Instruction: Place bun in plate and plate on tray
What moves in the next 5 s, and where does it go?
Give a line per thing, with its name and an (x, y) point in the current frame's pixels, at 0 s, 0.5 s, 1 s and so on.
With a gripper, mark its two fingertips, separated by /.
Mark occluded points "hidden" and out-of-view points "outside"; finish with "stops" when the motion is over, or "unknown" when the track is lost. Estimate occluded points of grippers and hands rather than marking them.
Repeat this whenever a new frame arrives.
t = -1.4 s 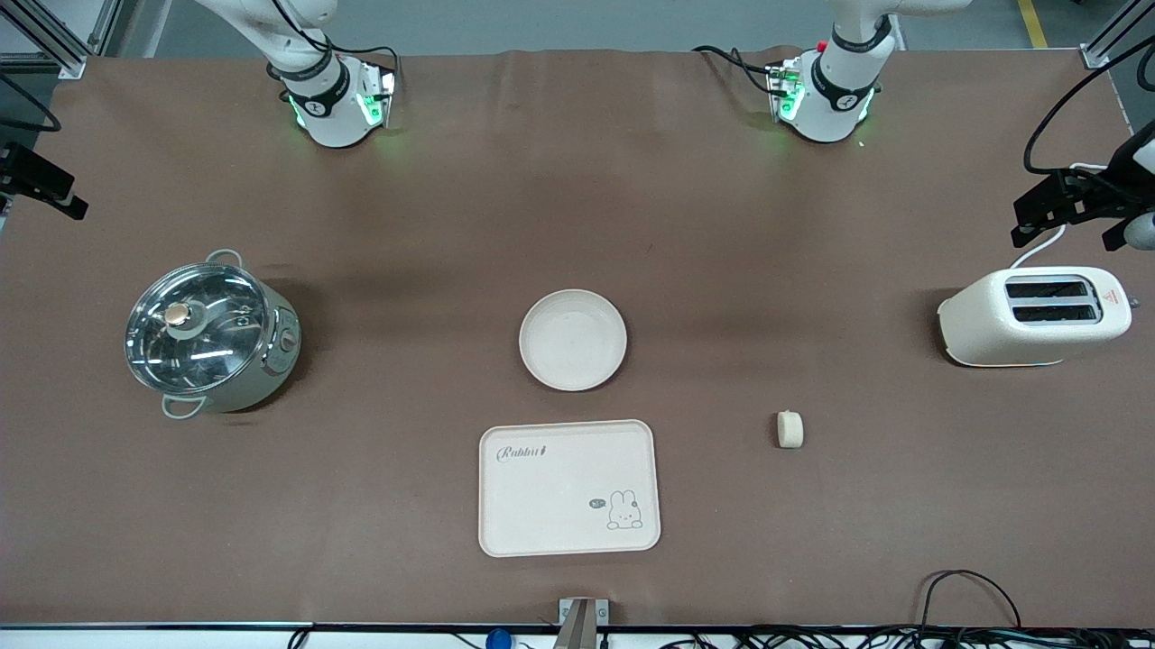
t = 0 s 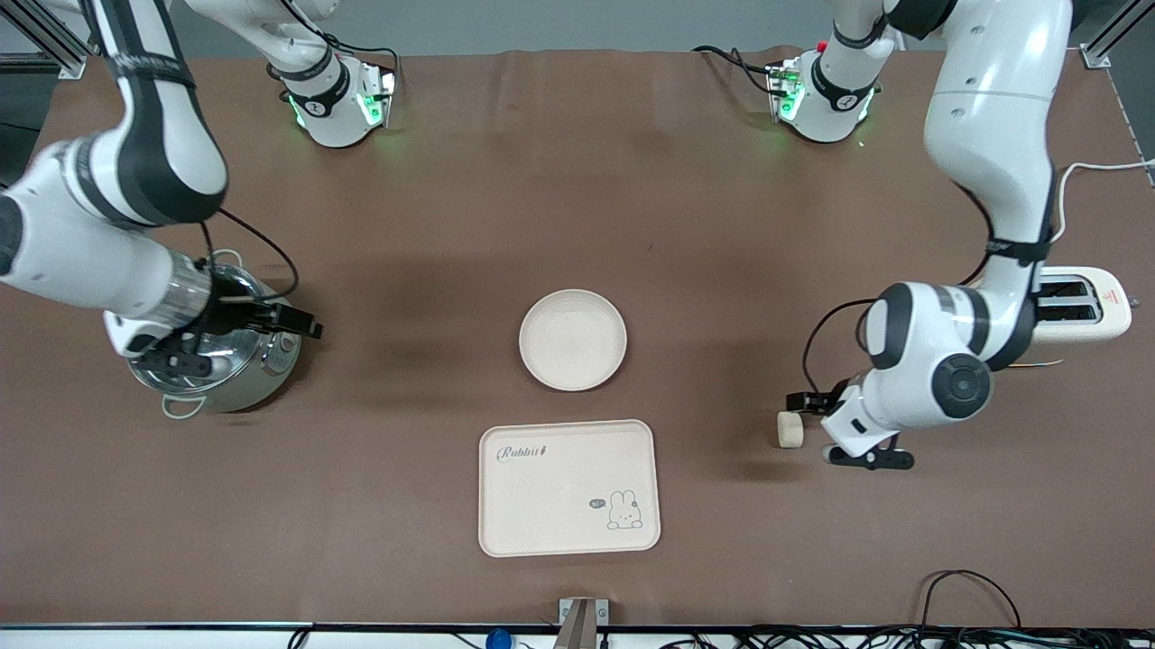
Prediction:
small white bun: (789, 429) (788, 429) (764, 430) (688, 407) (599, 373) (589, 362) (591, 364) (596, 369) (602, 399) (580, 464) (580, 494)
round cream plate: (572, 339) (572, 339) (572, 339) (572, 339) (572, 339) (572, 339) (574, 341) (579, 347) (585, 375) (564, 443) (564, 473)
robot's left gripper: (795, 408)/(845, 411) (782, 434)/(820, 436) (773, 435)/(777, 435) (685, 410)/(688, 410) (598, 376)/(600, 374) (577, 369)/(596, 358) (672, 398)/(724, 389) (880, 364)/(947, 367) (986, 275)/(1066, 280) (1004, 238)/(1083, 242) (1006, 240)/(1085, 243)
robot's right gripper: (271, 329)/(318, 333) (383, 327)/(423, 333) (452, 331)/(491, 340) (496, 322)/(534, 331) (509, 317)/(547, 323) (509, 322)/(545, 329) (523, 328)/(537, 330) (530, 336)/(533, 336) (534, 358)/(537, 359) (506, 430)/(508, 430) (518, 456)/(522, 458)

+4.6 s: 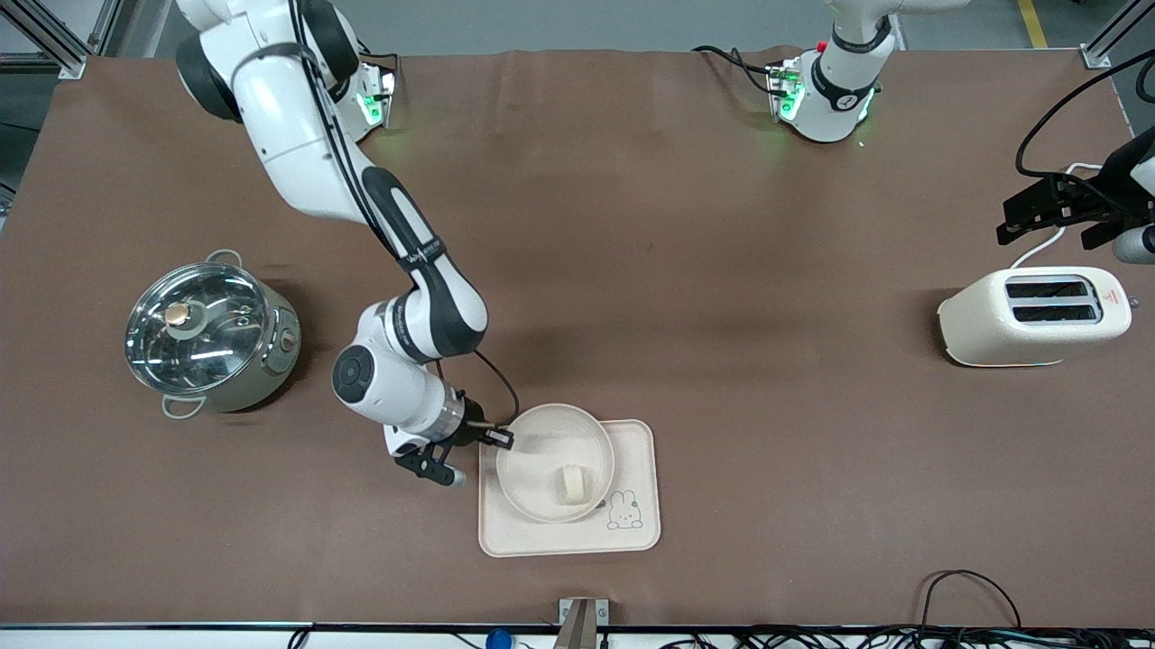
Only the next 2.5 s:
robot's left gripper: (1002, 238)/(1080, 242) (1004, 240)/(1084, 244) (1013, 251)/(1093, 254) (1019, 264)/(1100, 267) stops
robot's right gripper: (507, 444)/(509, 445) (514, 456)/(524, 460) (429, 443)/(472, 459) (262, 429)/(309, 447) (105, 320)/(165, 338) (57, 223)/(123, 237)

